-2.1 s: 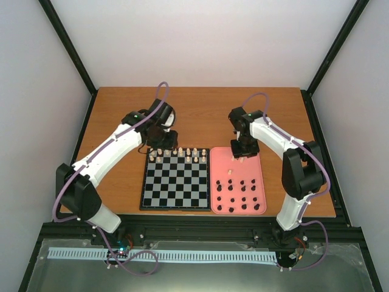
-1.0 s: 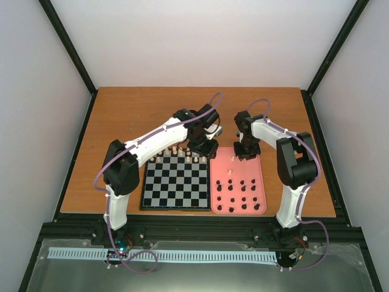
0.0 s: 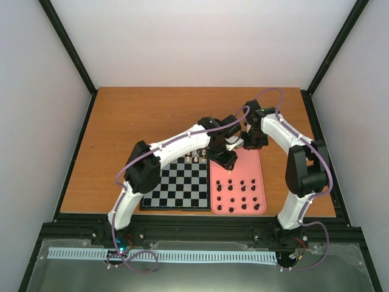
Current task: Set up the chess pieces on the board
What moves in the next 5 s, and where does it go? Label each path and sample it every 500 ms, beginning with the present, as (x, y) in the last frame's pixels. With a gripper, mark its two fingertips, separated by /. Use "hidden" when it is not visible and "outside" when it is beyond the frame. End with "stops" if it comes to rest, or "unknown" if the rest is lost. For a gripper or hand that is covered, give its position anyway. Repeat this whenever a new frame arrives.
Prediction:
robot's left gripper: (224, 164)/(232, 170) (224, 163)/(231, 168) (223, 164)/(231, 169) (225, 167)/(234, 173) (228, 171)/(233, 175) (227, 172)/(229, 173) (193, 148)/(195, 149) (167, 160)/(169, 160) stops
robot's right gripper: (249, 149)/(251, 149) (257, 145)/(259, 146) (264, 142)/(266, 142) (265, 141)/(268, 141) (265, 141)/(267, 142) (265, 141)/(267, 142) (258, 144)/(260, 144) (227, 146)/(229, 145) (225, 148)/(228, 147) stops

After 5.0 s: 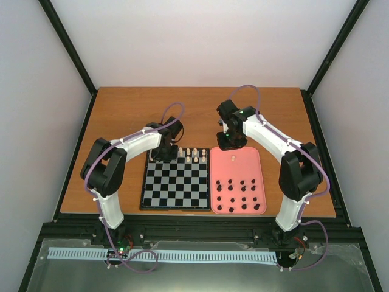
robot's left gripper: (165, 159)/(167, 159) (164, 160)/(168, 161) (159, 151)/(166, 152) (127, 141)/(136, 140) (111, 154)/(119, 152) (113, 154)/(121, 151) (113, 153)/(121, 151) (113, 153)/(122, 151) (113, 153)/(122, 150) (113, 153)/(123, 150) (111, 154)/(126, 149)
robot's right gripper: (224, 149)/(226, 149) (224, 150)/(226, 150) (219, 147)/(221, 147) (187, 150)/(189, 149) (179, 162)/(181, 161) (180, 162)/(182, 161) (179, 161)/(181, 160) (180, 161)/(182, 160) (177, 162)/(183, 160) (192, 145)/(199, 142) (229, 155)/(237, 154)

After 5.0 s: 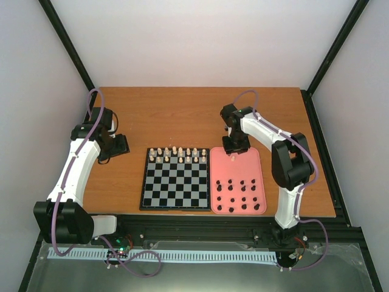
robot's right gripper: (229, 155)/(238, 154) (230, 159)/(236, 159) (233, 160)/(235, 160) (209, 145)/(211, 144) (178, 163)/(179, 163) (171, 162)/(173, 161) (172, 162)/(174, 161) stops

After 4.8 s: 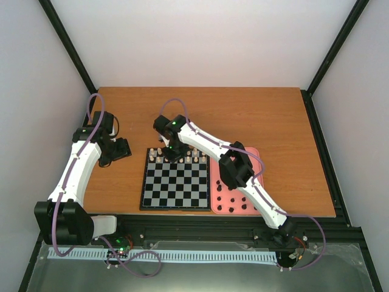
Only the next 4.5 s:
robot's left gripper: (112, 159)/(128, 153) (111, 159)/(128, 153) (111, 159)/(128, 153) (111, 158)/(128, 153) (111, 158)/(128, 153) (111, 158)/(128, 153) (111, 158)/(128, 153) (108, 158)/(131, 151) (107, 152)/(130, 144) (102, 146)/(125, 138)
robot's right gripper: (173, 163)/(177, 160) (170, 160)/(175, 157) (175, 156)/(175, 156) (176, 162)/(176, 162) (177, 163)/(177, 163) (176, 163)/(176, 163) (175, 161)/(175, 161) (175, 158)/(177, 157) (182, 143)/(202, 135) (213, 126)/(236, 122)

